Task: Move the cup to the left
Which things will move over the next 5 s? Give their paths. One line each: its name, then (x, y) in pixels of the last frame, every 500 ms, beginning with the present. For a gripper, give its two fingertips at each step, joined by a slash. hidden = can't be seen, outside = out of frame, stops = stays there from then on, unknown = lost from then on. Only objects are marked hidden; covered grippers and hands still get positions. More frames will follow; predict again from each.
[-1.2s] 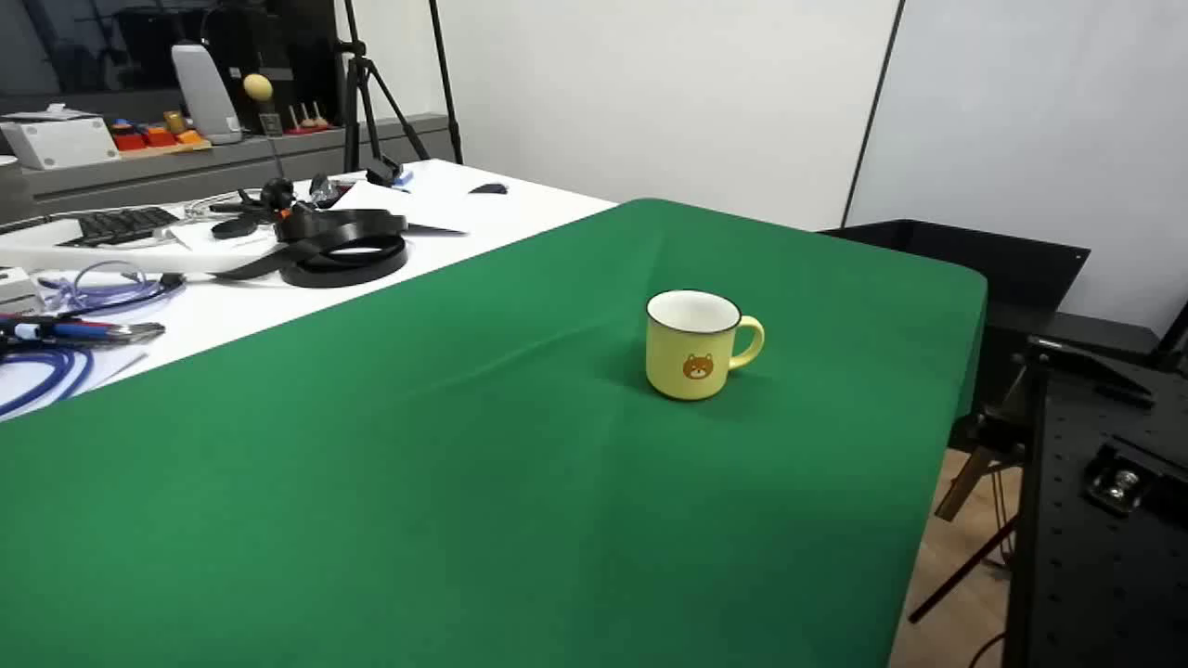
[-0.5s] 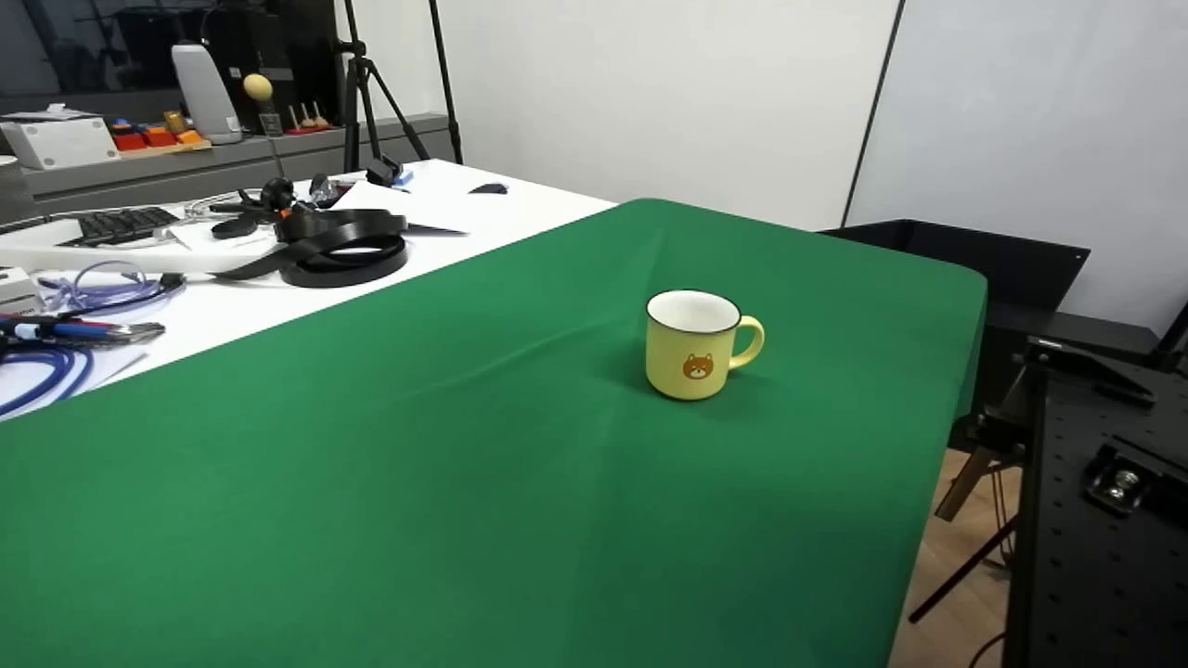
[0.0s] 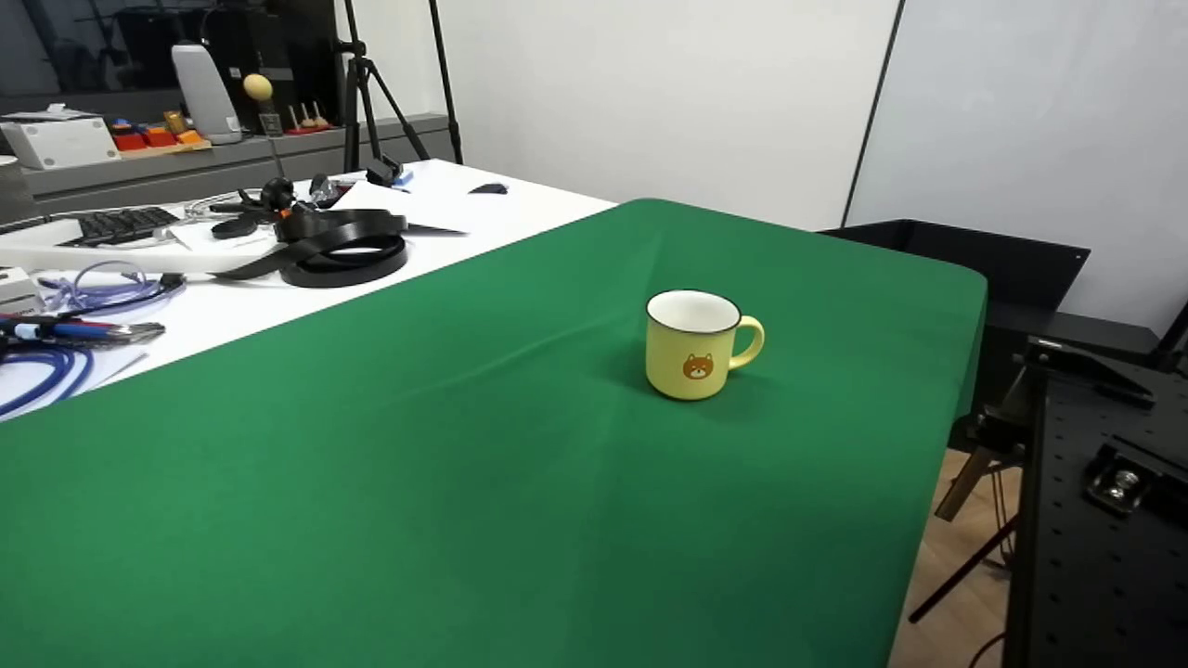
gripper: outside (636, 94)/(601, 129) (633, 211)/(604, 250) (636, 235)/(610, 276) (640, 295)/(618, 340) (642, 310)/(620, 354) (625, 306)/(604, 352) (623, 274)/(604, 321) (675, 273)/(659, 320) (694, 306)/(680, 353) (686, 350)/(678, 383)

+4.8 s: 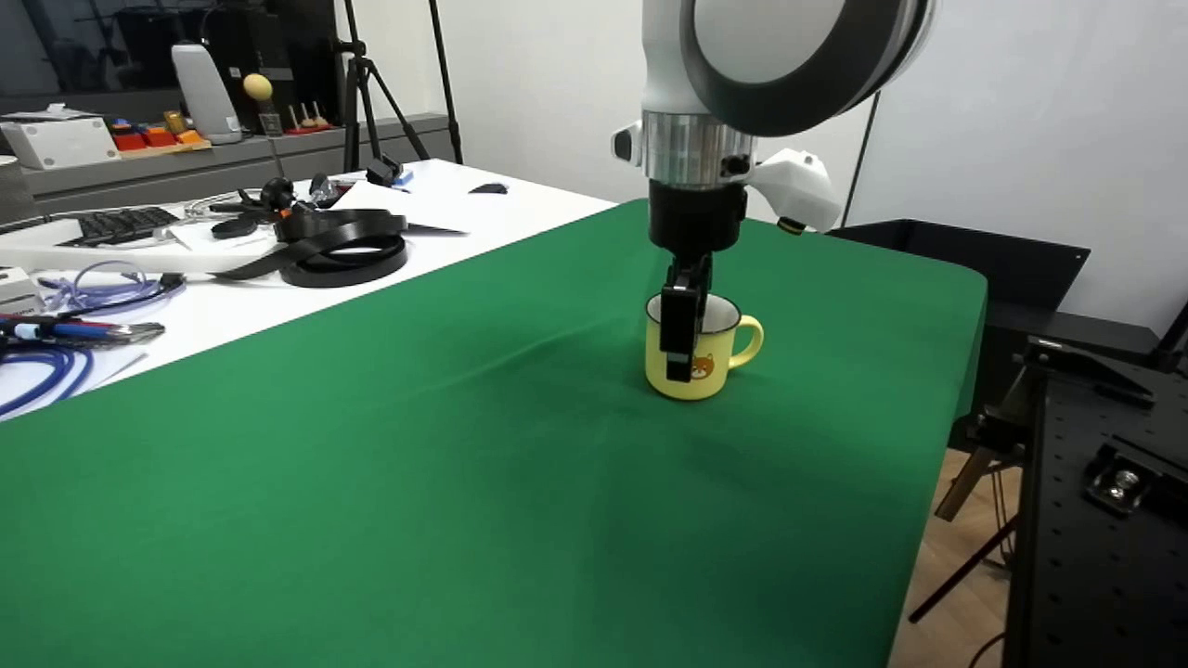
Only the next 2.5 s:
yellow mug with bear print: (696, 343) (694, 343) (666, 334) (626, 338) (585, 342) (548, 345)
gripper: (691, 333)/(680, 375) (672, 356)/(668, 373) (660, 351)/(658, 356) (614, 317)/(612, 322) (549, 334)/(548, 339) (541, 364)/(540, 374)

